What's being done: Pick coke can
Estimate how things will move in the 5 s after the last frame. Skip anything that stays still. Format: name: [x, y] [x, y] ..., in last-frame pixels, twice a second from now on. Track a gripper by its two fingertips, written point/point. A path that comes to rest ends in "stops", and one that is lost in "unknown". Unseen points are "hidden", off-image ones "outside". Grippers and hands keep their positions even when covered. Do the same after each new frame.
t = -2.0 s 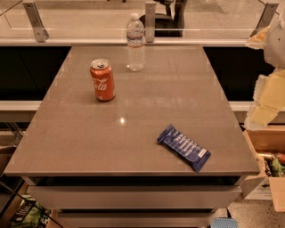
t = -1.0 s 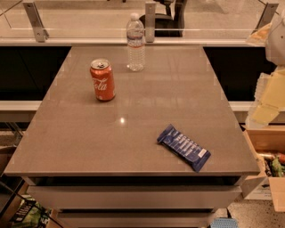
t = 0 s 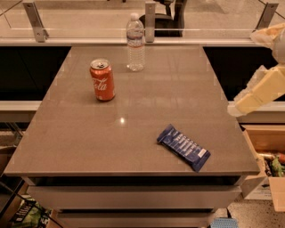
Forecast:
robot gripper: [232, 110]/[252, 37] [212, 99]/[239, 34] [190, 89]/[218, 34] [185, 90]/[214, 35] [175, 90]/[205, 38] [163, 93]/[191, 47] [151, 97]/[176, 54] [138, 99]/[162, 59] [130, 99]/[151, 60] [122, 98]/[140, 59] [115, 98]/[130, 59]

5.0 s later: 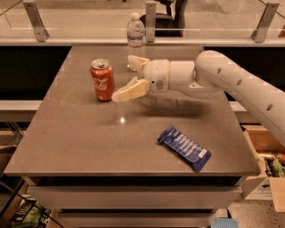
red coke can: [103, 80] [103, 80] [103, 80] [103, 80] [102, 80] [101, 81] [99, 81] [100, 79] [102, 72] [106, 62] [106, 49]
robot gripper: [115, 98]/[130, 59] [109, 97]/[123, 58] [102, 96]/[115, 58] [96, 93]/[108, 60] [91, 84]/[102, 66] [90, 83]/[100, 67] [89, 82]/[98, 67] [90, 80]/[99, 65] [91, 74]/[101, 57] [94, 64]/[104, 47] [94, 51]/[104, 32]

